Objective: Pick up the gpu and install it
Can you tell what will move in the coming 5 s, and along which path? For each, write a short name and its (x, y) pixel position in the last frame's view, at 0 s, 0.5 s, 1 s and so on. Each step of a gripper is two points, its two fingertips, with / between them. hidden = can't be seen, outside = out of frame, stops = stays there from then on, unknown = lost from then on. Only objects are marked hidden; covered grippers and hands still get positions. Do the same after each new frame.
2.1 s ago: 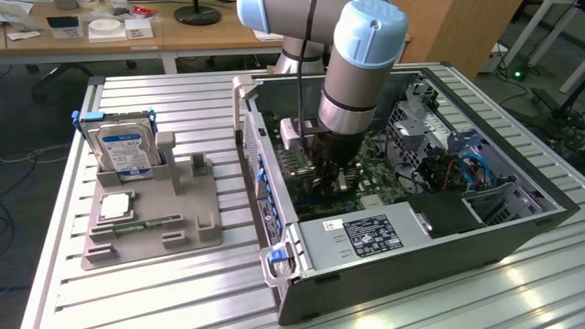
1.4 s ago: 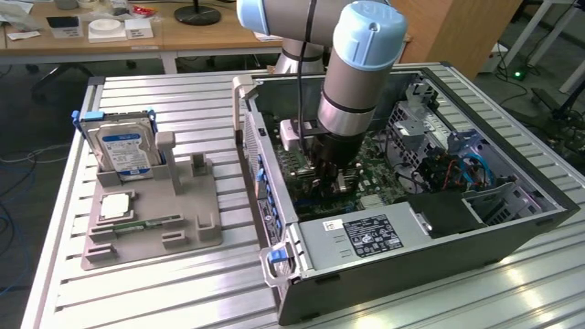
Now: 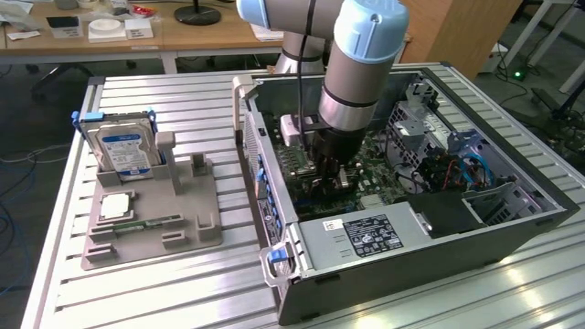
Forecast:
gripper: (319, 186)/(323, 197) (321, 181)/(325, 192) (323, 175)/(327, 186) (325, 169)/(329, 180) (326, 165)/(331, 176) (327, 163)/(331, 173) (328, 166)/(330, 171) stops

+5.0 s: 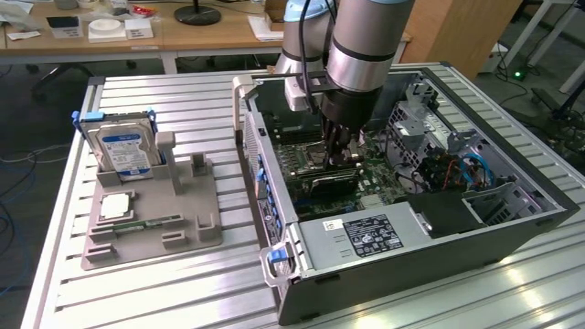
gripper: (329, 168)/(329, 169) (329, 168)/(329, 169) (325, 169)/(325, 170) (318, 170)/(318, 171) (310, 171)/(310, 172) (310, 174)/(311, 175) (304, 176)/(304, 177) (301, 177)/(302, 177) stops

